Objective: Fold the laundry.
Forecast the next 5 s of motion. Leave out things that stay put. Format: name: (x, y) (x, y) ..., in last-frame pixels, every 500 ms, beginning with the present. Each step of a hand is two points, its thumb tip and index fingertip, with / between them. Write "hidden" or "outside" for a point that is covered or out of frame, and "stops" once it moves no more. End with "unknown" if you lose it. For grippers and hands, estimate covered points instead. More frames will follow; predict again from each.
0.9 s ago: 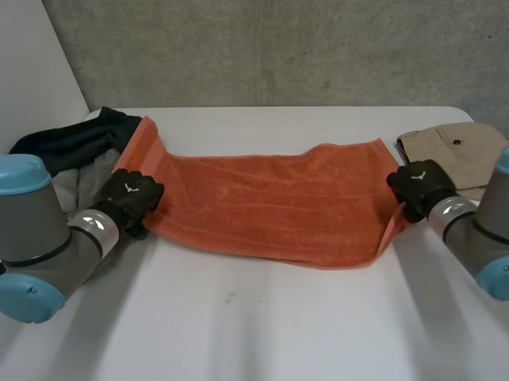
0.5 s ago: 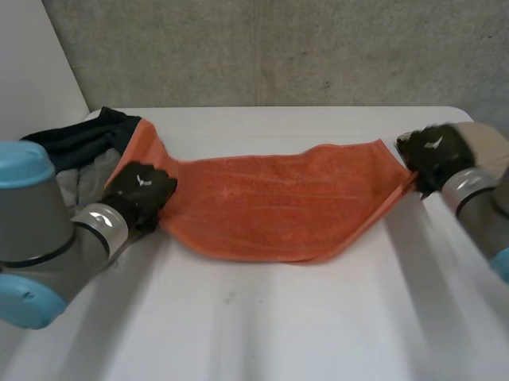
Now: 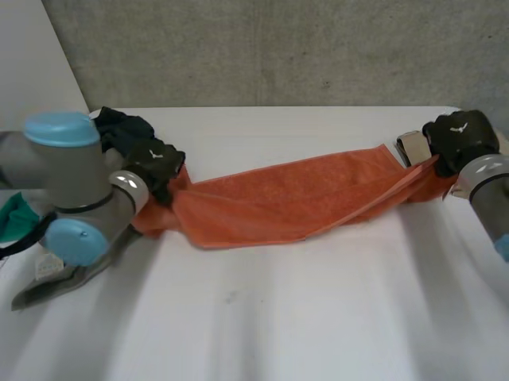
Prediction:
orange towel: (282, 200) (282, 200) (285, 195) (286, 194) (295, 179) (305, 163) (334, 29) (293, 157) (283, 188) (286, 253) (293, 205)
left black-gloved robot hand: (169, 192)/(178, 175) (185, 217)/(196, 202) (176, 207)/(186, 194) (173, 198)/(183, 185) (147, 157)/(158, 142) (122, 152)/(130, 137) outside (163, 206)/(172, 190) (153, 208)/(162, 193) (134, 240)/(148, 226) (132, 193)/(144, 179)
right black-gloved robot hand: (439, 166)/(431, 151) (431, 171)/(423, 156) (422, 179)/(413, 164) (422, 180)/(413, 166) (476, 140)/(467, 124) (488, 121)/(479, 108) outside (419, 199)/(410, 187) (438, 196)/(429, 184) (479, 249)/(466, 236) (482, 199)/(470, 186)

